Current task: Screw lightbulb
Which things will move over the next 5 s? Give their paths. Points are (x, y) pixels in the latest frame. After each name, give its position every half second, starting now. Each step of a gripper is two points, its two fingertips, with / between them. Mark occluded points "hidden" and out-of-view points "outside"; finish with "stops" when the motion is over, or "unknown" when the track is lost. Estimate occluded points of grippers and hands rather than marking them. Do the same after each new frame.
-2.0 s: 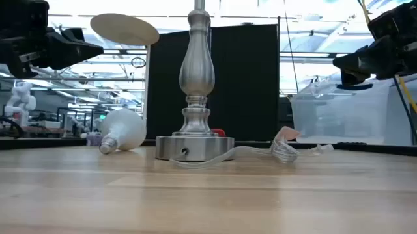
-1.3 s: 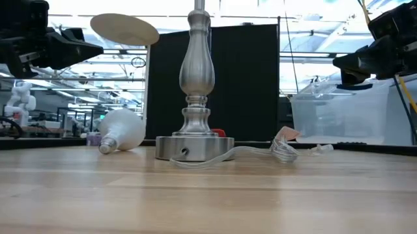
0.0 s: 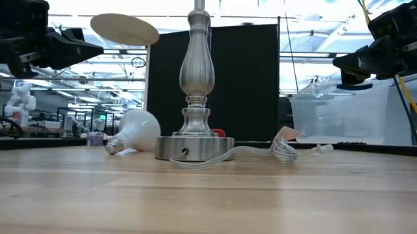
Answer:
white light bulb: (136, 131) (138, 132) (138, 132) (136, 131) (131, 131) (127, 131) (125, 131) (127, 131) (130, 131) (135, 131) (135, 131)
left gripper: (103, 51)/(102, 48) (83, 0)/(81, 25) outside (81, 0)/(93, 10) (127, 0)/(106, 19) (169, 29)/(124, 53) (144, 43)/(93, 63) (117, 77)/(98, 92) (116, 112)/(99, 124) (131, 130)/(113, 139) (137, 135)/(120, 142)
right gripper: (333, 63)/(334, 60) (333, 63)/(334, 60) (333, 62)/(333, 60) (332, 59)/(329, 56) (357, 0)/(354, 29) (341, 0)/(351, 36) (337, 0)/(342, 22) (334, 0)/(339, 15) (335, 0)/(339, 11) stops

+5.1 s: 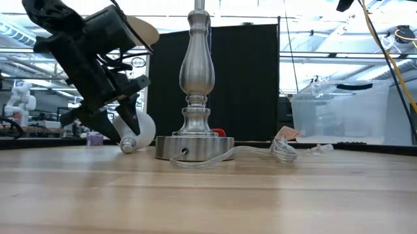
white light bulb: (134, 131) (132, 131) (128, 131) (129, 131) (137, 109) (149, 77) hidden hidden hidden hidden hidden
left gripper: (138, 135)/(121, 142) (131, 142)/(111, 140) (126, 146)/(108, 140) (128, 144)/(111, 140) (136, 122)/(120, 120) (149, 88)/(133, 91) outside outside outside outside outside

